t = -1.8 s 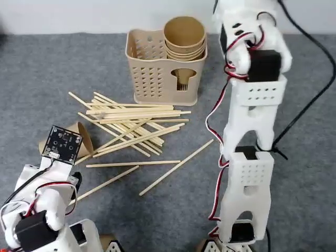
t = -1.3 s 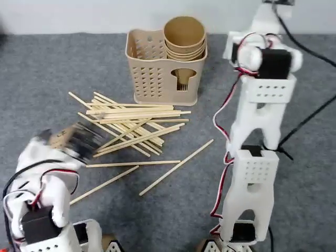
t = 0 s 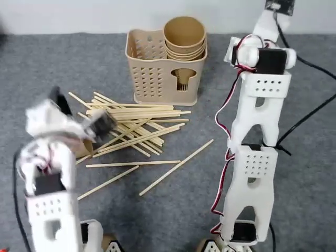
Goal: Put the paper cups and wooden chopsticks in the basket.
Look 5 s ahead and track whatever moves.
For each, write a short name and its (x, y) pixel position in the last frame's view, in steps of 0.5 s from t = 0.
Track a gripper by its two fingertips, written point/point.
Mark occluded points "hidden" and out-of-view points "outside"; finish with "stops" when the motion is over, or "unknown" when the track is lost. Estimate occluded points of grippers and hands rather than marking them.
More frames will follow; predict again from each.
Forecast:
left gripper: (61, 105)/(56, 88) (64, 110)/(80, 120) (66, 119)/(92, 131) (68, 126)/(88, 137) (68, 127)/(87, 139) (66, 124)/(82, 133) (63, 120)/(77, 126) (66, 121)/(87, 121) (64, 134)/(86, 138) (63, 136)/(84, 141) (63, 137)/(85, 143)
right gripper: (249, 54)/(235, 49) (245, 63)/(231, 59) (245, 63)/(231, 59) (244, 63)/(231, 59) (244, 63)/(230, 59) (244, 63)/(230, 59) (244, 63)/(230, 59) (242, 63)/(228, 59) (238, 66)/(225, 62) stops

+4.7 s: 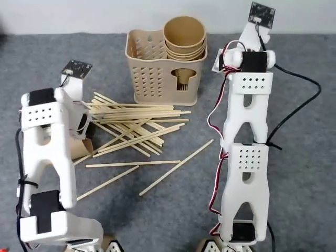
brown paper cup: (66, 145) (65, 145) (61, 143) (57, 143) (57, 142) (58, 146) (57, 150) stops
left gripper: (63, 137)/(84, 142) (63, 137)/(84, 143) (64, 135)/(77, 142) (60, 132)/(71, 140) (49, 107)/(61, 115) (63, 119)/(88, 128) (61, 129)/(81, 140) (58, 128)/(74, 139) (57, 131)/(72, 142) (54, 134)/(68, 146) (55, 136)/(65, 146)
right gripper: (237, 66)/(224, 62) (237, 66)/(224, 62) (237, 66)/(224, 62) (237, 66)/(224, 62) (237, 66)/(224, 62) (230, 66)/(217, 62) stops

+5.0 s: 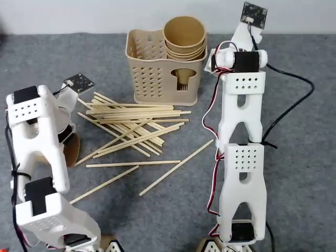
left gripper: (55, 136)/(65, 146) (56, 129)/(68, 140) (57, 122)/(71, 133) (50, 115)/(68, 128) (44, 106)/(62, 119) (38, 96)/(56, 110) (39, 119)/(57, 131) (42, 149)/(60, 161) (49, 152)/(65, 162) (51, 152)/(63, 160) (49, 151)/(57, 155)
right gripper: (230, 66)/(217, 62) (230, 66)/(217, 62) (230, 66)/(217, 62) (228, 69)/(215, 66) (225, 74)/(213, 71) (223, 79)/(210, 76) stops

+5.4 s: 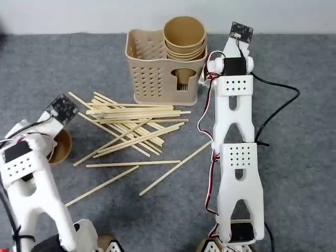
brown paper cup: (51, 145) (49, 123) (58, 70) (102, 14) (146, 0) (165, 10) (171, 13) (180, 18) (182, 20) (184, 22) (188, 23)
left gripper: (47, 150)/(51, 152) (39, 125)/(44, 124) (42, 82)/(46, 79) (75, 29)/(79, 25) (119, 5)/(123, 2) (142, 14)/(147, 11) (150, 17)/(155, 14) (160, 23)/(164, 20) (163, 26)/(167, 23) (162, 28)/(171, 22) (159, 24)/(176, 14)
right gripper: (222, 80)/(210, 77) (236, 80)/(224, 76) (247, 79)/(236, 73) stops

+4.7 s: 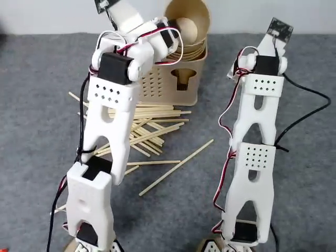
brown paper cup: (184, 38) (184, 38) (184, 38) (184, 38) (184, 38) (184, 38) (184, 39) (184, 39) (182, 39) (178, 39) (176, 39)
brown paper cup: (187, 23) (189, 23) (188, 23) (188, 23) (187, 23) (186, 26) (184, 30) (184, 30) (181, 30) (177, 30) (175, 30)
beige plastic basket: (166, 67) (166, 67) (166, 67) (166, 67) (166, 67) (166, 67) (166, 67) (166, 67) (164, 67) (160, 67) (158, 67)
stack of brown paper cups: (184, 52) (184, 52) (184, 52) (184, 52) (184, 52) (184, 52) (184, 52) (184, 52) (182, 53) (178, 53) (176, 53)
left gripper: (162, 29)/(175, 22) (156, 21)/(176, 8) (156, 30)/(176, 21) (156, 39)/(176, 33) (167, 50)/(185, 47) (179, 52)/(195, 50) (149, 37)/(165, 32) (87, 21)/(106, 13) (59, 12)/(78, 5) (54, 9)/(72, 5) (52, 37)/(68, 36)
right gripper: (249, 78)/(238, 72) (249, 78)/(238, 72) (249, 78)/(238, 72) (249, 78)/(238, 72) (249, 78)/(238, 72) (249, 78)/(238, 72) (245, 74)/(233, 70) (233, 66)/(220, 64) (234, 60)/(220, 59) (243, 55)/(228, 55) (230, 67)/(217, 75)

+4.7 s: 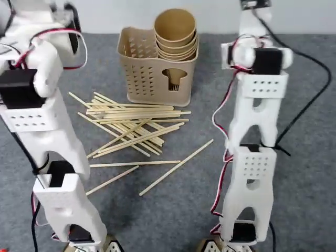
wooden chopstick: (176, 167) (176, 167) (176, 167) (176, 167) (176, 167) (176, 167) (176, 167) (176, 167) (176, 167) (178, 170) (183, 178)
wooden chopstick: (133, 164) (133, 164) (133, 164) (133, 164) (133, 164) (133, 164) (133, 164) (133, 164) (133, 164) (134, 162) (138, 154)
wooden chopstick: (113, 142) (113, 142) (113, 142) (113, 142) (113, 142) (113, 142) (113, 142) (113, 142) (113, 142) (113, 138) (114, 125)
left gripper: (51, 7)/(69, 5) (52, 57)/(66, 56) (52, 107)/(64, 107) (55, 138)/(64, 137) (62, 142)/(70, 138) (71, 148)/(79, 143) (71, 148)/(79, 143) (71, 148)/(79, 143) (66, 149)/(73, 144) (55, 152)/(61, 147) (38, 160)/(43, 155)
right gripper: (247, 54)/(231, 53) (219, 75)/(208, 89) (192, 97)/(185, 125) (172, 111)/(163, 143) (166, 120)/(154, 146) (164, 138)/(162, 169) (157, 138)/(154, 170) (151, 139)/(146, 171) (148, 139)/(141, 170) (148, 140)/(140, 166) (149, 148)/(143, 156)

